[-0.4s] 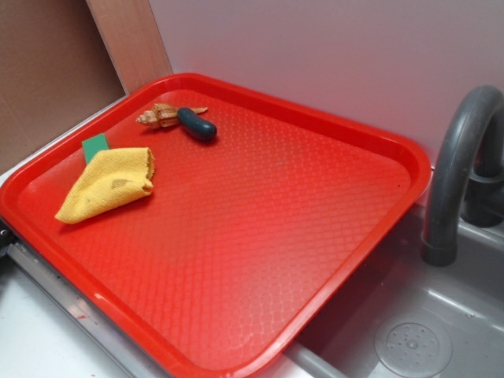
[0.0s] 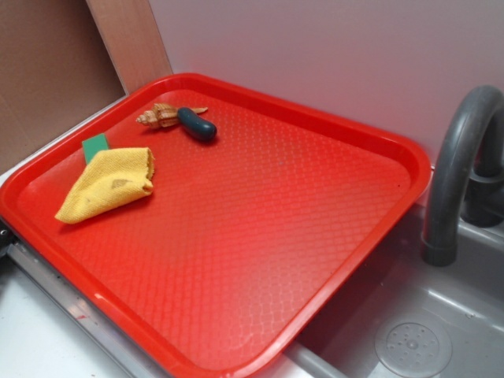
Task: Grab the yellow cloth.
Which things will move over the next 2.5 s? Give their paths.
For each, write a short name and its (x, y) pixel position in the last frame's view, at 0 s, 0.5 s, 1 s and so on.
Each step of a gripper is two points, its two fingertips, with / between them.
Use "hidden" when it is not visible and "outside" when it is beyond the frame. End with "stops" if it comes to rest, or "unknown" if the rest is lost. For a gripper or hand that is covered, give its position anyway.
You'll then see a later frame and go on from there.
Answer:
black robot gripper: outside (25, 66)/(31, 39) (70, 122)/(77, 89) (101, 181)/(105, 143) (103, 197)/(106, 163) (102, 204)/(106, 173)

